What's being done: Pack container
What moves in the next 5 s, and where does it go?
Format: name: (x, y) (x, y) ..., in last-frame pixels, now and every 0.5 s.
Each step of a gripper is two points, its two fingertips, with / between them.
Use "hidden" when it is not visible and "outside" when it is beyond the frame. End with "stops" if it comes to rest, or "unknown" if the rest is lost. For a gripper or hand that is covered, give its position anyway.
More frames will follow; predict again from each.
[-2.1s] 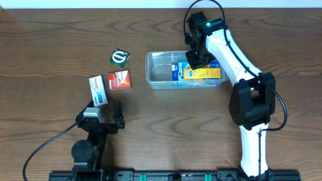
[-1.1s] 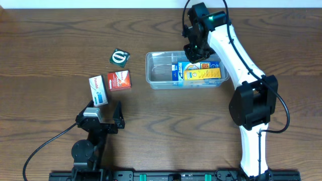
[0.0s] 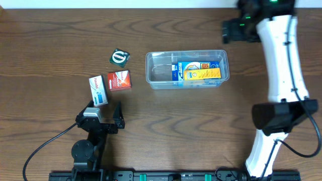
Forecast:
white and blue Panadol box: (98, 90) (98, 90) (98, 90) hidden hidden hidden (98, 90) (99, 90) (99, 90) (98, 87) (123, 67)
robot's left gripper: (93, 101)/(119, 102) (94, 101)/(119, 102) (96, 111)/(119, 106) (89, 98)/(113, 92) (85, 107)/(109, 99) (81, 108)/(102, 98) (91, 101)/(112, 94) (90, 100)/(110, 94) (95, 98)/(104, 95) (95, 96)/(104, 94) (116, 75)/(127, 77)
robot's right gripper: (231, 40)/(260, 40) (264, 43)/(293, 51) stops

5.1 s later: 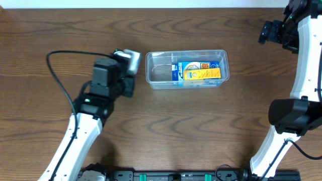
white and blue Panadol box: (130, 62) (157, 47) (163, 35) (187, 36) hidden hidden hidden (198, 64) stops
robot's left gripper: (124, 72)/(135, 75) (149, 56)/(158, 61) (154, 46)/(163, 51) (177, 42)/(185, 49) (190, 48)/(197, 56) (195, 52)/(200, 61) (194, 48)/(202, 63) (188, 44)/(199, 63) (138, 56)/(163, 66) (103, 71)/(130, 70) (103, 78)/(127, 75)

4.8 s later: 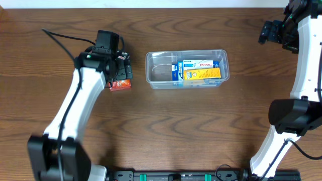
red and white medicine box: (119, 80) (119, 80) (119, 80) (119, 80) (119, 80) (119, 80) (120, 80) (121, 81) (122, 82) (122, 75) (123, 67)
robot's left gripper: (101, 75)/(126, 72) (106, 80)/(128, 77) (107, 80)/(129, 77) (107, 81)/(129, 78) (108, 83)/(130, 80) (108, 83)/(130, 80) (109, 83)/(130, 80) (113, 84)/(131, 80) (112, 88)/(131, 84) (107, 75)/(128, 71) (130, 64)/(152, 64)

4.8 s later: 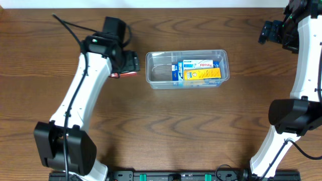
red and white medicine box: (123, 67) hidden hidden hidden (167, 76) stops
robot's left gripper: (115, 68)/(136, 65) (146, 60)/(168, 62) (159, 61)/(180, 64) (159, 68)/(179, 71) (158, 75)/(177, 78) (158, 75)/(177, 77) (155, 74)/(174, 75) (155, 75)/(174, 75) (155, 76)/(175, 75) (153, 75)/(176, 74) (154, 70)/(177, 70)

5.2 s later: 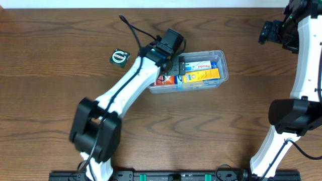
robot's left gripper: (157, 68)/(180, 68) (120, 43)/(148, 45) (96, 48)/(121, 52) (103, 55)/(125, 59) (108, 51)/(128, 56) (110, 56)/(130, 61) (113, 56)/(127, 60) (113, 59)/(127, 60) (109, 54)/(124, 53) (127, 49)/(144, 49) (157, 63)/(174, 64)

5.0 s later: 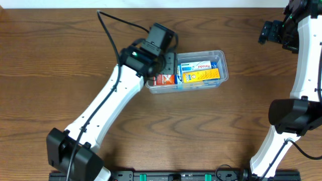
robot's left gripper: (157, 63)/(174, 64) (159, 69)/(176, 70) (159, 75)/(175, 75) (158, 79)/(174, 79) (157, 77)/(172, 76) (157, 77)/(172, 76) (154, 77)/(175, 76) (151, 68)/(175, 67) (126, 77)/(156, 78) (96, 111)/(129, 114) (98, 116)/(129, 118)

